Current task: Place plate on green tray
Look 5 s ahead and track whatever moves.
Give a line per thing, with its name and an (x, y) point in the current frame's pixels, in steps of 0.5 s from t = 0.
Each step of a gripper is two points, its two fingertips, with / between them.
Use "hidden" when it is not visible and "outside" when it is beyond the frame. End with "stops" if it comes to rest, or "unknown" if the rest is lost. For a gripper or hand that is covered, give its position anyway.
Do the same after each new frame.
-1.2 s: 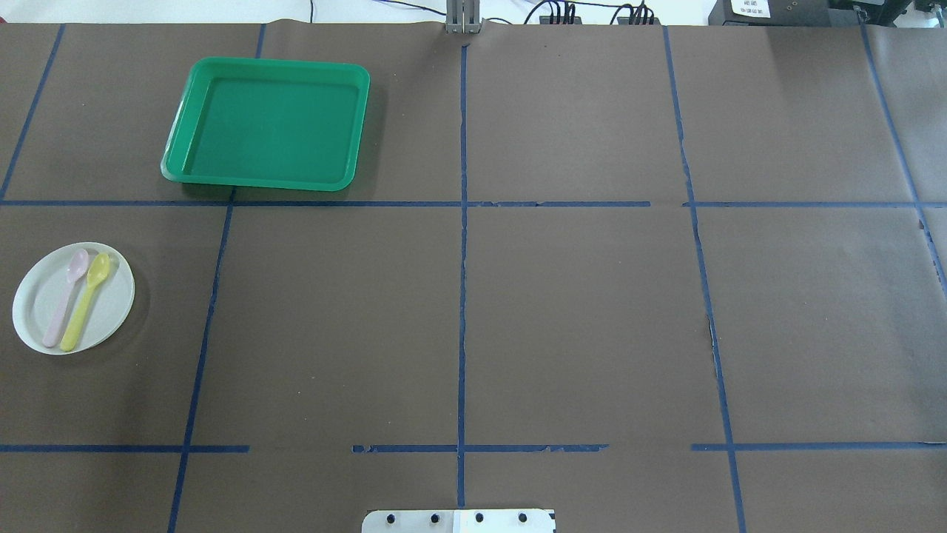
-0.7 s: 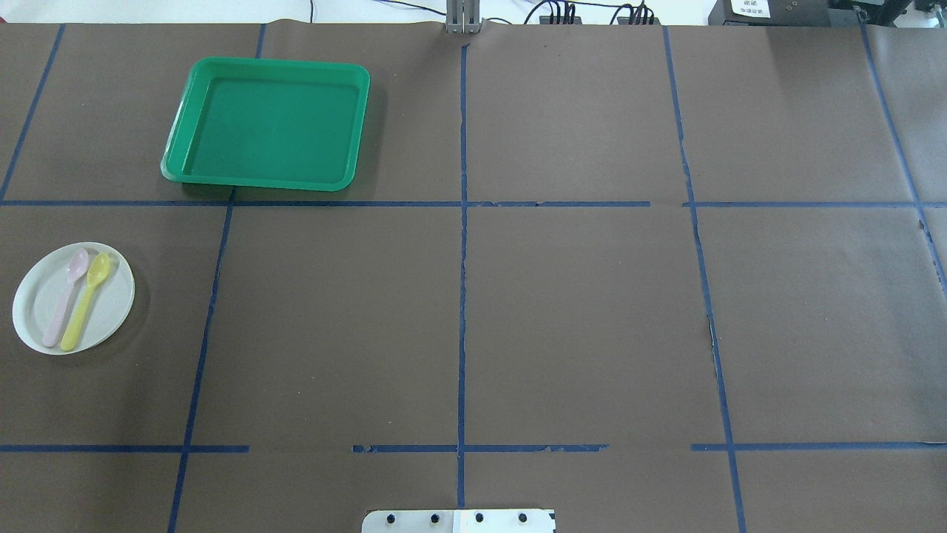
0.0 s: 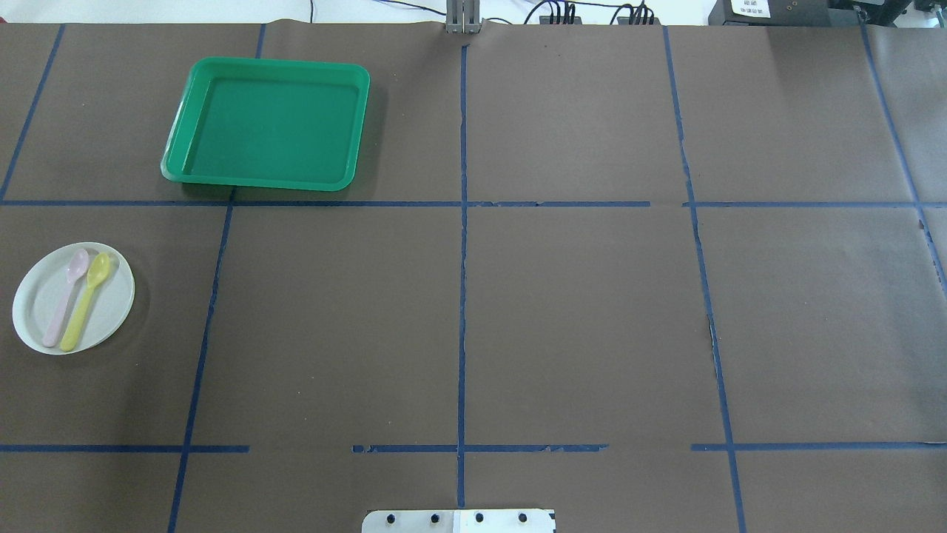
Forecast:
white plate: (73, 298) (73, 298) (73, 298) (73, 298) (78, 323) (115, 286) (187, 181) (227, 134) (259, 104) (273, 118) (274, 118)
pink plastic spoon: (67, 293) (67, 293) (67, 293) (67, 293) (80, 319) (119, 285) (190, 180) (226, 132) (255, 101) (272, 115) (272, 116)
yellow plastic spoon: (87, 298) (87, 298) (87, 298) (87, 298) (94, 328) (132, 293) (206, 181) (244, 132) (274, 101) (289, 119) (290, 120)
black robot gripper: outside outside (13, 286)/(4, 292) (35, 303)/(28, 306) (37, 313)/(33, 317) (72, 282)/(67, 287) (140, 190)/(135, 194) (181, 147)/(176, 151) (213, 118)/(203, 123) (213, 111)/(167, 136) (81, 98)/(21, 110)

